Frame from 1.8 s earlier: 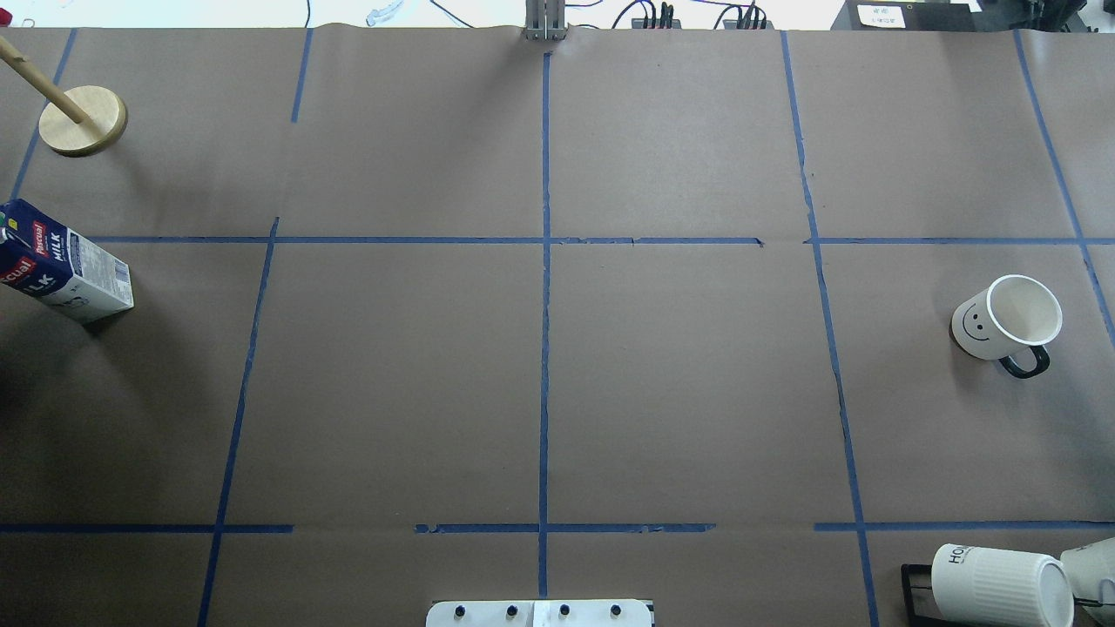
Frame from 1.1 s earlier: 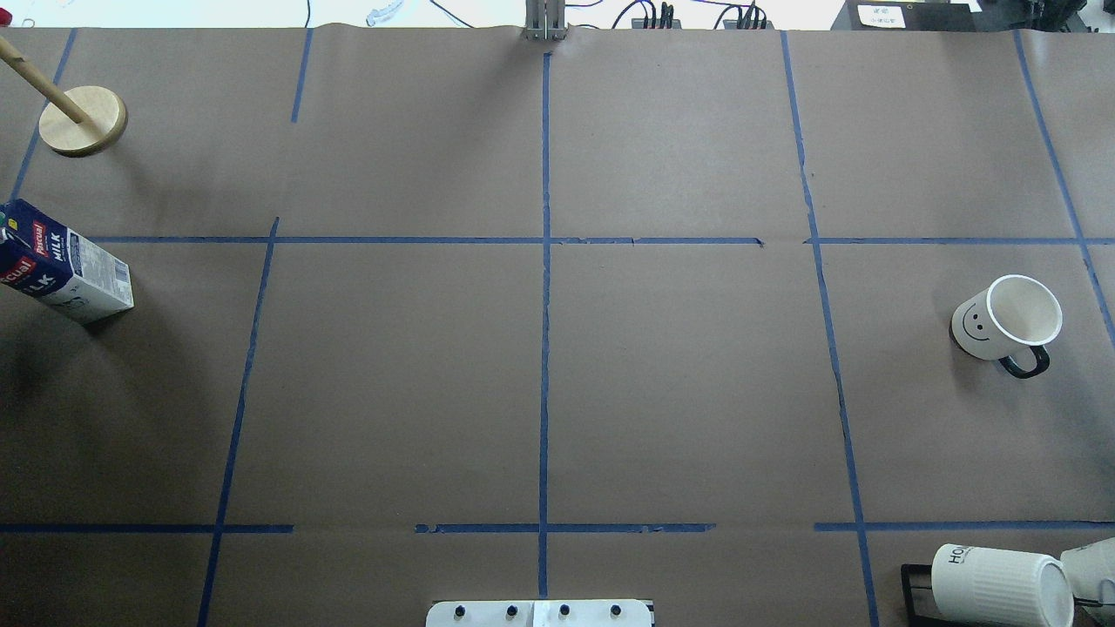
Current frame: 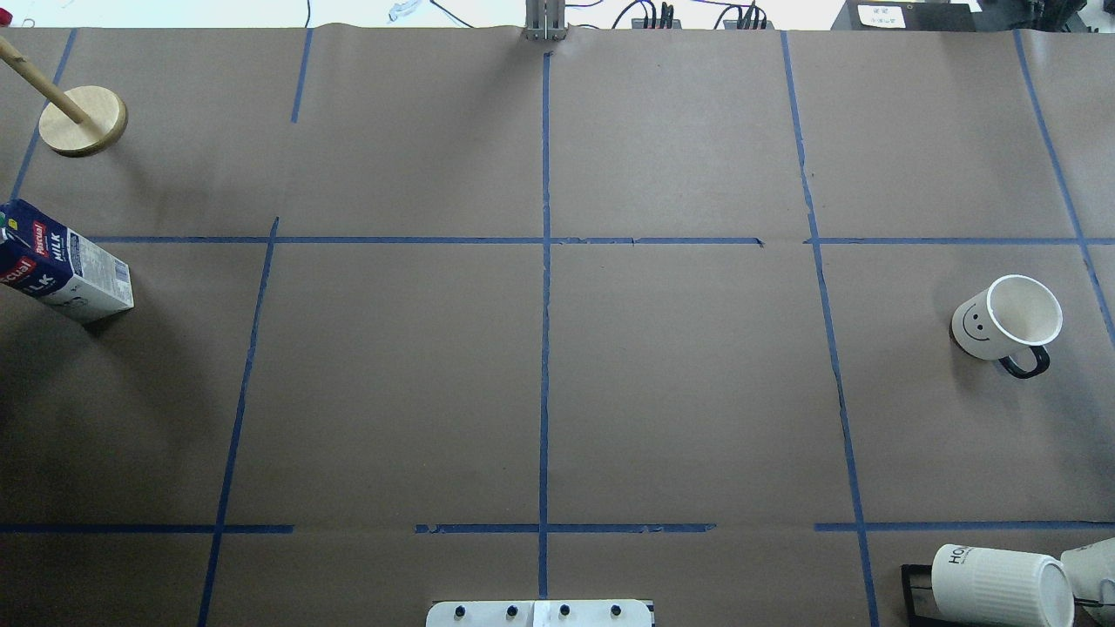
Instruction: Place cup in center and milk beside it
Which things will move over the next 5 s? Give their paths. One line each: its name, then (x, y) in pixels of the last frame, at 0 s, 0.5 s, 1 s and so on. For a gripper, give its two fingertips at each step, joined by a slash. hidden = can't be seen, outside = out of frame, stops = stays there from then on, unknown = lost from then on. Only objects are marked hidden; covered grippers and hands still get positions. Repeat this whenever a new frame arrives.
white mug with black handle: (1007, 320) (1007, 320) (1007, 320) (1007, 320) (874, 301) (729, 280) (604, 258) (555, 259) stops
robot's left gripper: outside outside outside outside outside outside outside outside outside outside/(13, 185) outside/(34, 204)
robot's right gripper: outside (1042, 271)/(1098, 261) (1034, 312)/(1088, 301) (1013, 318)/(1055, 309) (1004, 298)/(1011, 297) (812, 270)/(816, 270) (628, 260)/(633, 261) (587, 264)/(591, 266) (560, 257)/(595, 267) (669, 191)/(734, 209) (704, 183)/(768, 198)

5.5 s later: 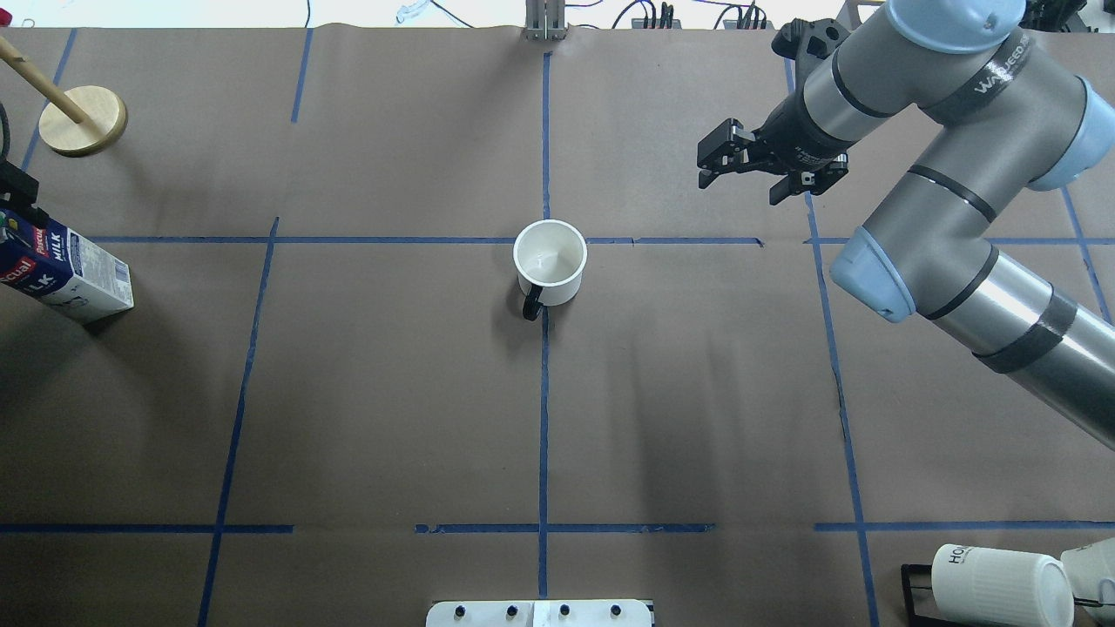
blue and white milk carton: (61, 263) (93, 230) (126, 197) (218, 191) (377, 216) (459, 230) (476, 226) stops
robot's left gripper: outside/(56, 232) (21, 247)/(55, 241) (120, 169)/(152, 168) (303, 183)/(334, 184) (410, 203)/(441, 204) (448, 216)/(477, 216) (442, 215)/(495, 215) (400, 159)/(476, 158) (279, 123)/(358, 126) (78, 109)/(154, 125) outside
robot's right gripper: (705, 183)/(769, 198) (702, 189)/(766, 203) (702, 189)/(766, 203) (708, 192)/(773, 206) (707, 198)/(772, 212) (702, 206)/(766, 218) (699, 210)/(763, 222) (698, 212)/(762, 224) (713, 199)/(778, 212) (873, 135)/(937, 147) (1020, 133)/(1087, 129)

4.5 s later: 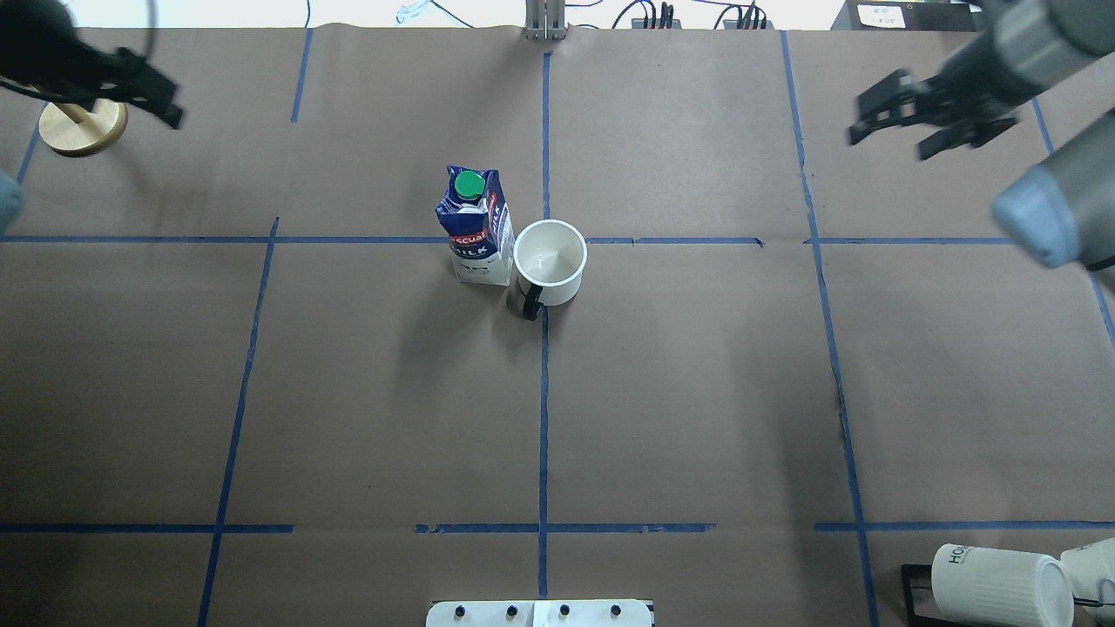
robot's left gripper: (82, 109)/(158, 125) outside outside outside outside outside outside outside outside outside outside
robot's right gripper: (870, 135)/(934, 148) (1018, 132)/(1085, 129) (1061, 157)/outside (1066, 166)/outside (1065, 173)/outside (1060, 179)/outside (1054, 185)/outside (1052, 187)/outside (1050, 188)/(1113, 180) stops

